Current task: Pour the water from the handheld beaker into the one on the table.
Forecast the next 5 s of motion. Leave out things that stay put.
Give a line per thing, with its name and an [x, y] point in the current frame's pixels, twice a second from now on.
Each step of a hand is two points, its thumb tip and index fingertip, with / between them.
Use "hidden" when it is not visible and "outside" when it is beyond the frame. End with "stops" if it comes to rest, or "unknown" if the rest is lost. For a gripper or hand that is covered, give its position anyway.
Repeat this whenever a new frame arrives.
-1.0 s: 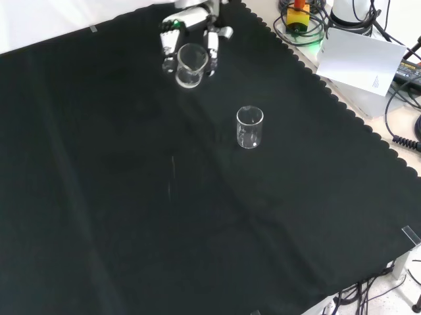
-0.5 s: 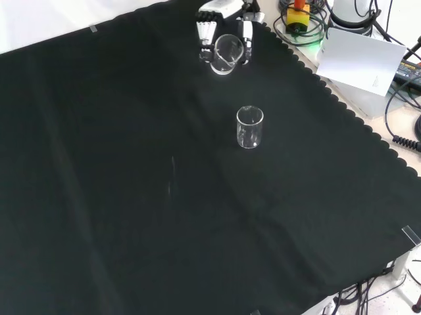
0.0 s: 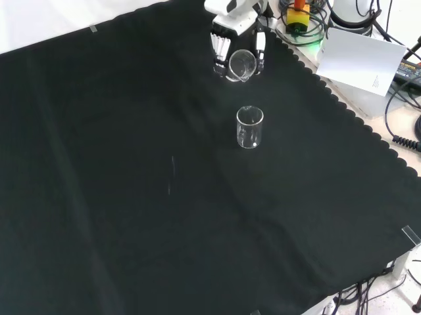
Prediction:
clear glass beaker: [240, 66] [242, 77] [244, 86] [245, 89] [245, 91] [247, 91] [247, 91] [247, 92] [248, 92] [251, 93] [253, 94]
white five-fingered robot hand: [259, 70]/[222, 72] [260, 78]/[224, 83] [261, 86]/[226, 92] [261, 87]/[227, 96] [262, 87]/[228, 98] [262, 88]/[230, 100] [262, 88]/[230, 100] [264, 88]/[231, 100] [265, 89]/[233, 101] [267, 90]/[235, 102] [270, 91]/[238, 105]

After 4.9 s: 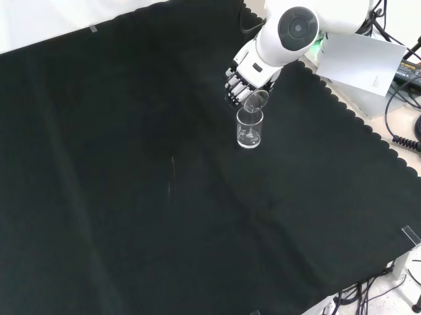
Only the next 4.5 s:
clear glass beaker: [253, 94] [257, 94] [253, 90] [250, 91] [249, 91] [247, 88] [247, 87] [248, 88] [246, 85] [238, 76]
white five-fingered robot hand: [269, 91]/[237, 104] [273, 91]/[241, 106] [270, 87]/[238, 101] [267, 88]/[235, 101] [265, 88]/[233, 101] [264, 85]/[231, 97] [265, 83]/[230, 96] [266, 84]/[231, 97] [263, 81]/[228, 91] [256, 75]/[220, 80]

